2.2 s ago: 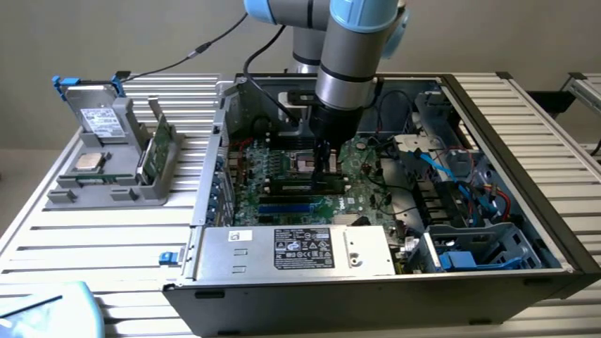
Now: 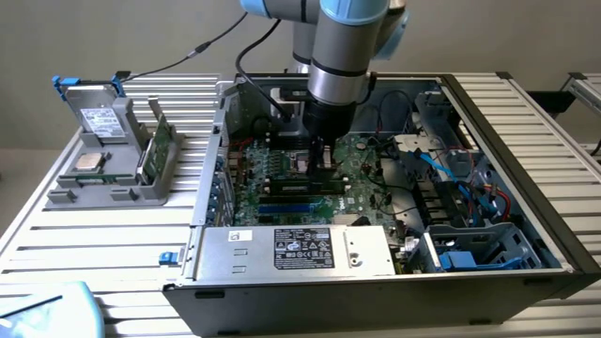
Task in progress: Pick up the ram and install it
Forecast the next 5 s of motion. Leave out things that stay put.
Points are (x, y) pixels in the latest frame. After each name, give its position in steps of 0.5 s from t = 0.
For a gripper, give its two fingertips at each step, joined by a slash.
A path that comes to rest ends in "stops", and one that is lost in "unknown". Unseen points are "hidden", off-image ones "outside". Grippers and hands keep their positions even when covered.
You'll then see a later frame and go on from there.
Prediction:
gripper: (312, 176)/(314, 188) (310, 174)/(312, 187) (309, 172)/(311, 184) (309, 172)/(311, 184) (309, 172)/(311, 184) (309, 172)/(311, 184) (310, 175)/(311, 181) (310, 178)/(310, 178) (311, 178)/(311, 178) (319, 177)/(319, 178) (327, 177)/(327, 177)

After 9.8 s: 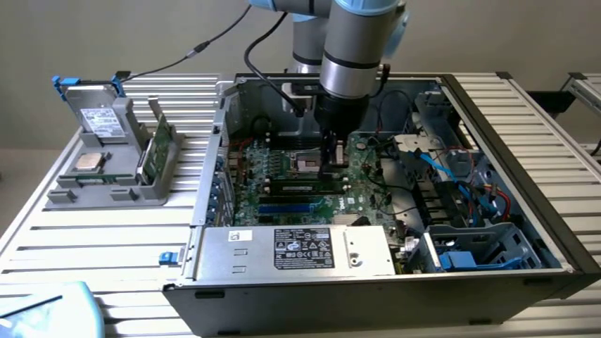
gripper: (325, 179)/(325, 179) (319, 178)/(319, 178) (312, 178)/(312, 178) (307, 178)/(308, 179) stops

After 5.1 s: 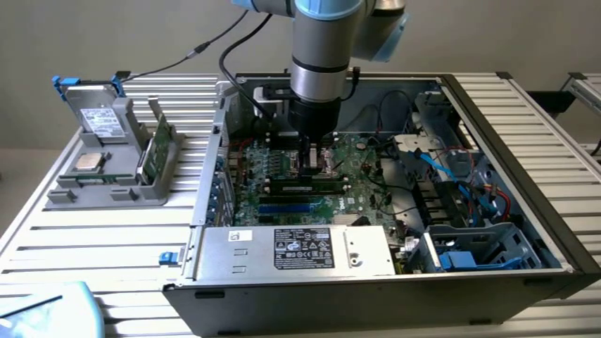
gripper: (304, 181)/(304, 181) (304, 181)/(304, 181) (304, 181)/(304, 182) (304, 181)/(304, 182) (304, 178)/(304, 178) (305, 173)/(305, 173) (305, 169)/(305, 169) (309, 167)/(309, 167) stops

